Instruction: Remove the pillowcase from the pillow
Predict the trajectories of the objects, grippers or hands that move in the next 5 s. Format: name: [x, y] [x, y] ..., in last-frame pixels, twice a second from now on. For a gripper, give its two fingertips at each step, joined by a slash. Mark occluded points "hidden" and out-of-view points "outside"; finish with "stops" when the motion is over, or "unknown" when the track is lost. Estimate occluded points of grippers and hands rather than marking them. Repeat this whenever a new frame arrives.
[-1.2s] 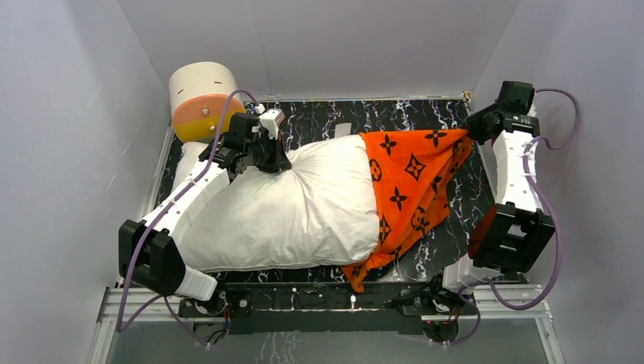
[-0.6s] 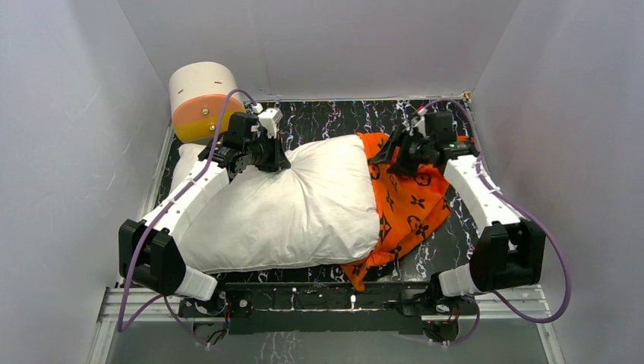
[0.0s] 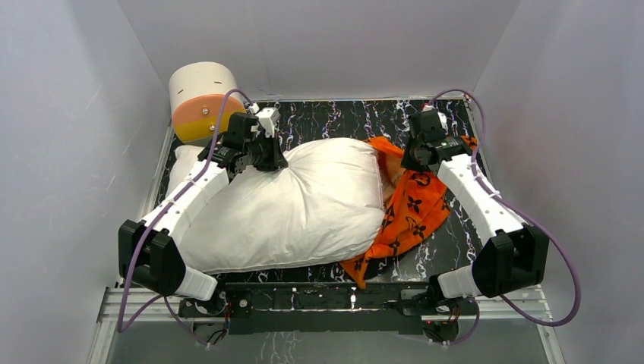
white pillow: [281, 208] [280, 208] [279, 207] [280, 203] [277, 198] [274, 196] [270, 194] [267, 191] stops
orange patterned pillowcase: [406, 205] [408, 206] [410, 204] [412, 200] [410, 196] [406, 206] [401, 199] [408, 175] [421, 185] [424, 189] [423, 195]
robot's left gripper: [285, 164]/[286, 164] [277, 151]/[303, 155] [339, 182]/[358, 212] [348, 212]/[360, 240] [346, 194]/[347, 195] [338, 168]/[340, 169] [337, 164]/[338, 165] [328, 154]/[330, 155] [319, 150]/[321, 151] stops
robot's right gripper: [407, 165]/[407, 165] [394, 183]/[413, 189] [384, 221]/[400, 230] [397, 225]/[397, 225] [438, 194]/[438, 194] [413, 198]/[429, 204] [377, 222]/[398, 235] [400, 224]/[400, 224] [474, 156]/[474, 156] [484, 178]/[484, 178] [438, 172]/[459, 185]

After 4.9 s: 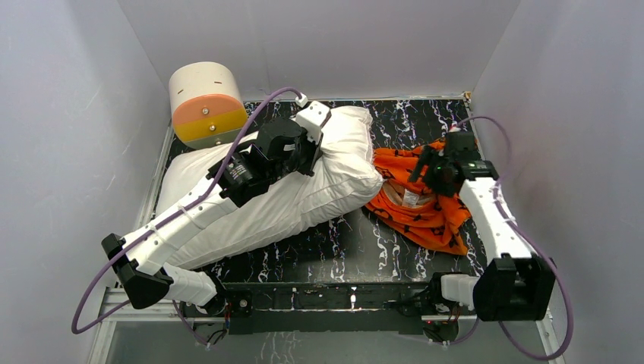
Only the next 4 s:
white pillow: [266, 189] [266, 189] [266, 189] [271, 194] [281, 203] [282, 205] [322, 192] stops
orange patterned pillowcase: [423, 195] [425, 195] [432, 185] [436, 185] [436, 193] stops
robot's left gripper: [319, 150]/[321, 151] [317, 150]/[319, 151] [317, 149]/[319, 150] [329, 158]/[330, 159] [326, 157]/[352, 175] [245, 137]/[281, 141] [236, 139]/[272, 140] [206, 143]/[239, 130] [188, 151]/[222, 135]
robot's right gripper: [410, 179]/[432, 189] [371, 205]/[390, 210] [402, 174]/[402, 174] [435, 165]/[454, 172] [394, 154]/[420, 164] [361, 175]/[361, 175] [395, 151]/[416, 157] [412, 116]/[443, 119] [404, 130]/[433, 134]

